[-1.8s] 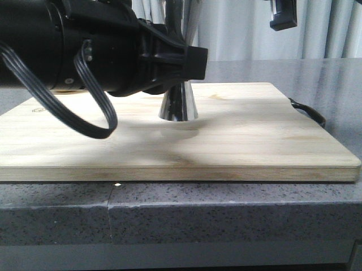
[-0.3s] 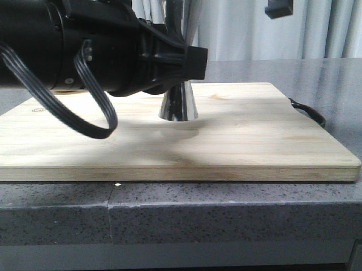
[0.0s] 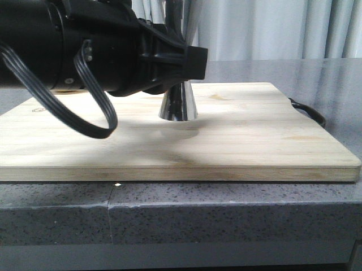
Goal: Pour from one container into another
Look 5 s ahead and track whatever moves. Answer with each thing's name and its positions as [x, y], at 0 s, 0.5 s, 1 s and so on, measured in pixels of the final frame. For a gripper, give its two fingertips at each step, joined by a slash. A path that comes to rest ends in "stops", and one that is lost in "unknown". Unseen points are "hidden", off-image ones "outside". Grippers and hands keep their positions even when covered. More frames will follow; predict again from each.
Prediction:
steel double-cone jigger: [179, 56] [181, 49] [157, 44] [143, 42] [144, 42] [143, 45] [127, 45] [116, 47] [118, 60] [123, 65] [128, 67]
small clear glass beaker: hidden [243, 0] [236, 44] [231, 73] [230, 76] stops
robot's left gripper: [196, 65]/[206, 65] [197, 55]/[207, 55] [166, 52]/[175, 52] [158, 52]/[167, 51] [158, 52]/[167, 51] [158, 54]/[167, 54] [147, 56]/[155, 56] [127, 49]/[135, 49] [132, 72]/[139, 72] [137, 73]/[145, 73] [144, 75]/[152, 75]
robot's right gripper: outside outside [219, 53]/[237, 50] [213, 80]/[229, 75] [208, 83]/[227, 77] [203, 86]/[230, 78] [199, 22]/[229, 16] outside stops

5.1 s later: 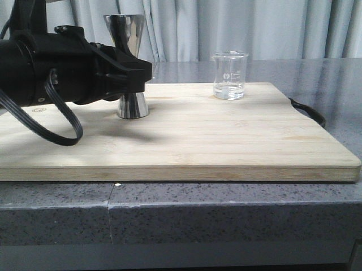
robot's left gripper: [144, 75]/[153, 75] [140, 74]/[158, 76] [137, 74]/[162, 76] [128, 67]/[154, 69] [111, 67]/[138, 70] [58, 40]/[87, 42] outside outside stops

